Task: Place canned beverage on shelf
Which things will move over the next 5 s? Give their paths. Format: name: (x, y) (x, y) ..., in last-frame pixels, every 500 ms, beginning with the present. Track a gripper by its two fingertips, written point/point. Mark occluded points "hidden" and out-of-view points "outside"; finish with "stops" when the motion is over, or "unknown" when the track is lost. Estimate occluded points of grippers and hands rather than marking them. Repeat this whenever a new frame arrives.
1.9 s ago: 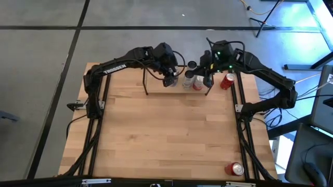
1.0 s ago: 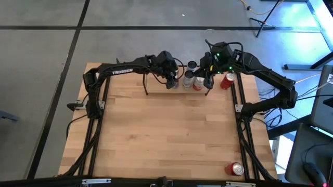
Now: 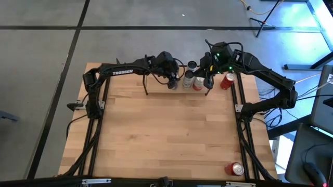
red soda can: (227, 81) (227, 81) (227, 81) (227, 81) (227, 81) (227, 81) (227, 81) (226, 81) (227, 84) (224, 89) (210, 100)
robot's left gripper: (177, 72)/(180, 79) (175, 62)/(179, 70) (157, 68)/(160, 76) (146, 66)/(149, 75) stops
robot's right gripper: (194, 75)/(194, 74) (194, 71)/(195, 70) (219, 68)/(223, 64) (223, 70)/(236, 65) (223, 77)/(235, 75) (223, 75)/(235, 74) (223, 80)/(234, 78) (222, 81)/(230, 79) (224, 83)/(232, 80) (225, 87)/(234, 84) (213, 100)/(219, 94)

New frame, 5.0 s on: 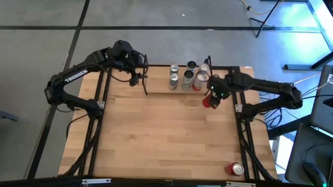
red soda can: (210, 100) (191, 108) (185, 113) (186, 114) (186, 115) (186, 115) (186, 115) (187, 116) (187, 115) (183, 110) (169, 93)
robot's left gripper: (147, 67)/(148, 76) (150, 79)/(150, 87) (152, 90)/(153, 99) (152, 97)/(153, 107) (167, 104)/(168, 113) (182, 108)/(183, 116) (182, 102)/(185, 114) (188, 107)/(190, 118) (188, 109)/(190, 120) (186, 108)/(189, 116) (172, 94)/(176, 102)
robot's right gripper: (213, 100)/(219, 94) (190, 111)/(193, 103) (188, 113)/(189, 104) (188, 118)/(187, 106) (200, 120)/(200, 105) (211, 122)/(214, 109) stops

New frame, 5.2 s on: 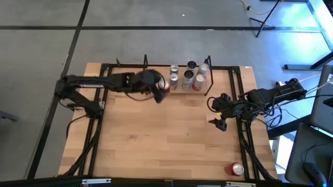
red soda can: (164, 87) (163, 72) (162, 74) stops
robot's left gripper: (163, 81)/(168, 89) (160, 68)/(166, 73) (161, 68)/(167, 72) (162, 69)/(167, 74) (161, 68)/(168, 74) (161, 66)/(167, 73) (163, 95)/(166, 107) (160, 115)/(161, 129) (149, 136)/(148, 151) (144, 142)/(143, 158) (146, 139)/(145, 154)
robot's right gripper: (209, 122)/(212, 108) (208, 120)/(212, 106) (208, 119)/(212, 106) (208, 119)/(212, 106) (208, 119)/(212, 105) (207, 119)/(210, 106) (208, 123)/(209, 109) (206, 129)/(207, 116) (196, 130)/(199, 117) (211, 151)/(217, 139) (233, 169)/(239, 156)

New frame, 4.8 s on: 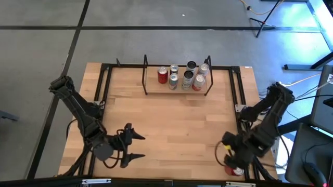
red soda can: (234, 169) (234, 169) (234, 169) (203, 153) (178, 129) stops
robot's left gripper: (146, 140)/(145, 155) (146, 139)/(145, 155) (146, 139)/(145, 155) (145, 142)/(144, 157) (146, 147)/(145, 161) (145, 148)/(145, 163) (146, 146)/(146, 161) (159, 126)/(163, 138) (175, 113)/(179, 124) (181, 122)/(183, 133) (180, 124)/(183, 134)
robot's right gripper: (225, 159)/(232, 146) (236, 174)/(241, 159) (235, 175)/(239, 162) (211, 167)/(214, 157) (186, 138)/(188, 129) (182, 134)/(185, 125) (182, 136)/(184, 126) (204, 134)/(203, 124) (212, 128)/(212, 119) (212, 127)/(213, 118) (213, 125)/(213, 116)

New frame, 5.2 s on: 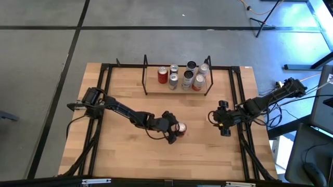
red soda can: (181, 130) (172, 108) (165, 89) (164, 84) (164, 83) (162, 83) stops
robot's left gripper: (180, 124)/(183, 132) (171, 109)/(175, 117) (163, 84)/(168, 91) (162, 78)/(167, 85) (162, 78)/(168, 85) (161, 76)/(167, 85) (160, 72)/(167, 81) (163, 90)/(165, 96) (162, 95)/(162, 95) (153, 109)/(153, 110) (144, 113)/(144, 113)
robot's right gripper: (213, 125)/(213, 116) (213, 126)/(213, 117) (210, 122)/(211, 114) (209, 121)/(211, 112) (209, 120)/(211, 111) (209, 120)/(211, 112) (209, 121)/(210, 112) (206, 115)/(207, 110) (209, 106)/(209, 104) (217, 104)/(217, 104) (217, 105)/(217, 105)

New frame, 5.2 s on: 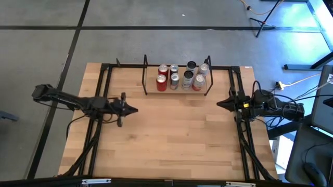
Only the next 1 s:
robot's left gripper: (139, 110)/(139, 111) (133, 107)/(133, 107) (133, 109)/(133, 109)
robot's right gripper: (217, 104)/(217, 104) (213, 105)/(213, 105) (209, 105)/(209, 105)

